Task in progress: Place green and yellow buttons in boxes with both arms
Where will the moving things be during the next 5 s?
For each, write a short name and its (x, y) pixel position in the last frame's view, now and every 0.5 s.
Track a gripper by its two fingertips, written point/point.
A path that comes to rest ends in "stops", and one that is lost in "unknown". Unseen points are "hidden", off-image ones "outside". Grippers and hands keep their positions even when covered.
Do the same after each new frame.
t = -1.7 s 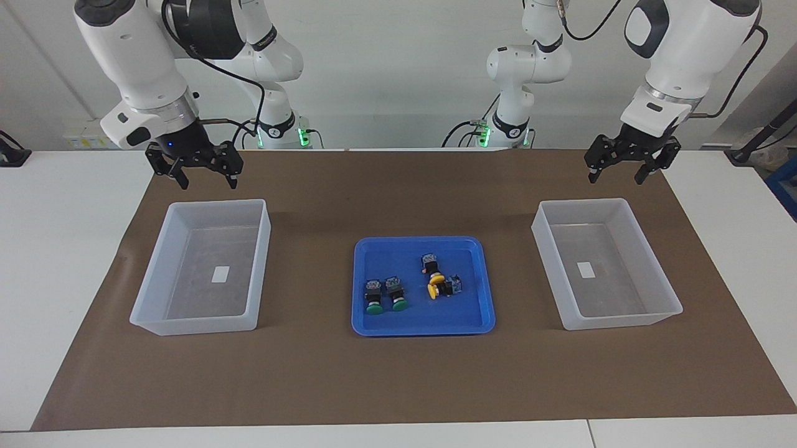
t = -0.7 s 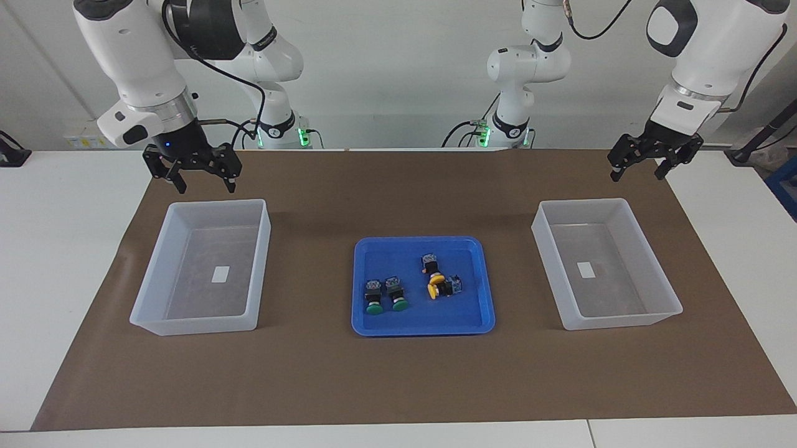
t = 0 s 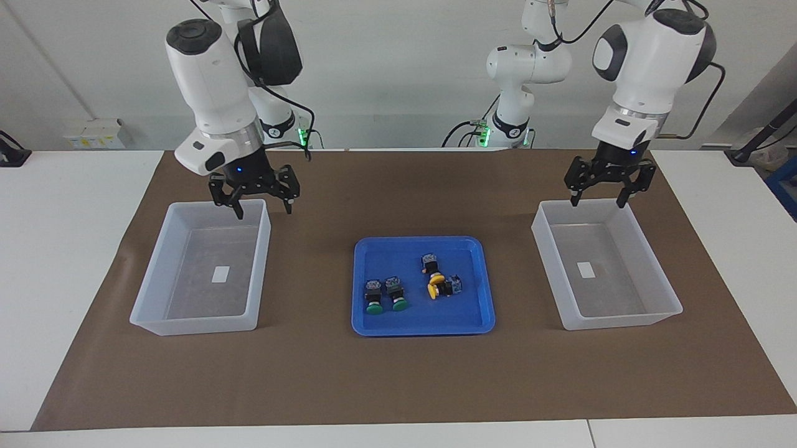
green push button: (374, 297) (374, 297) (374, 297) (374, 297) (374, 297) (374, 297) (375, 297) (351, 289) (282, 275) (229, 267) (214, 271)
yellow push button: (445, 287) (445, 287) (445, 287) (445, 287) (446, 289) (448, 290) (451, 292) (477, 303) (520, 291) (578, 260) (603, 247)
robot's left gripper: (575, 205)/(618, 206) (501, 242)/(538, 242) (471, 268)/(505, 268) (448, 284)/(481, 285) (447, 289)/(475, 288) (451, 291)/(467, 291) (453, 293)/(468, 293) (479, 305)/(494, 304) (525, 296)/(541, 292) (592, 259)/(611, 256) (612, 250)/(629, 247)
robot's right gripper: (244, 217)/(289, 212) (315, 264)/(350, 258) (346, 290)/(373, 285) (358, 298)/(384, 294) (363, 301)/(389, 298) (362, 301)/(386, 298) (368, 299)/(383, 298) (356, 295)/(373, 295) (271, 268)/(289, 270) (219, 266)/(236, 266) (205, 271)/(221, 271)

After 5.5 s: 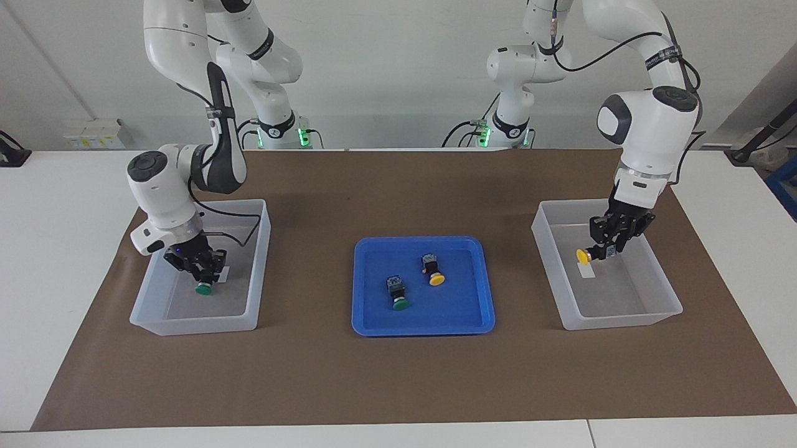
green push button: (397, 294) (397, 294) (397, 294) (397, 294) (397, 294) (397, 294) (398, 293) (377, 290) (303, 277) (234, 264) (220, 266)
yellow push button: (595, 253) (583, 277) stops
robot's left gripper: (603, 253)/(618, 250) (603, 258)/(620, 255) (603, 259)/(625, 255) (566, 261)/(583, 258) (511, 257)/(521, 255) (477, 258)/(497, 256) (442, 285)/(470, 281) (438, 284)/(467, 281) (427, 280)/(451, 277) (429, 281)/(442, 279) (433, 285)/(443, 284)
robot's right gripper: (200, 278)/(215, 279) (180, 278)/(216, 280) (204, 276)/(245, 275) (277, 275)/(318, 267) (338, 289)/(374, 276) (380, 295)/(413, 282) (384, 292)/(409, 281) (382, 288)/(397, 284) (298, 266)/(316, 265) (226, 257)/(244, 257) (209, 258)/(226, 255)

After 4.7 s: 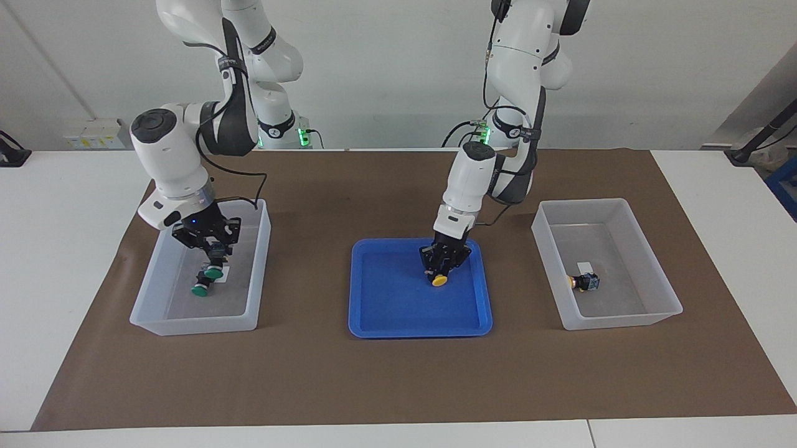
green push button: (217, 261) (223, 270) (227, 279) stops
yellow push button: (435, 271) (445, 281) (488, 290) (538, 266) (611, 245) (646, 238) (642, 247) (617, 259) (606, 263) stops
robot's left gripper: (431, 281)/(441, 280) (441, 292)/(451, 290) (483, 301)/(493, 297) (533, 270)/(544, 266) (612, 255)/(625, 252) (642, 246)/(656, 244) (652, 245)/(667, 242) (649, 244)/(678, 239) (650, 237)/(690, 231) (646, 219)/(690, 215) (627, 182)/(669, 179)
robot's right gripper: (211, 254)/(228, 252) (217, 264)/(233, 261) (215, 271)/(234, 266) (200, 270)/(237, 263) (165, 233)/(209, 231) (152, 196)/(200, 197) (153, 181)/(201, 182) (156, 177)/(203, 178) (169, 175)/(216, 175) stops

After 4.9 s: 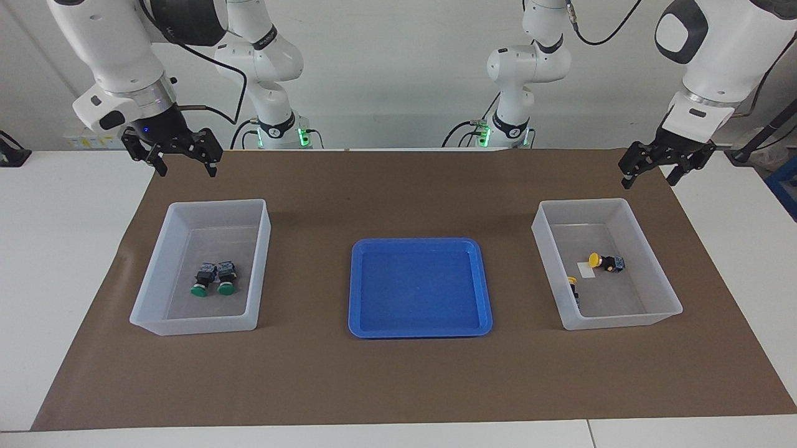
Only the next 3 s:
robot's left gripper: (629, 186)/(671, 182) (621, 175)/(659, 170) (620, 177)/(655, 169) (619, 178)/(655, 172) (604, 176)/(644, 175) (597, 177)/(637, 175) (594, 177)/(634, 176)

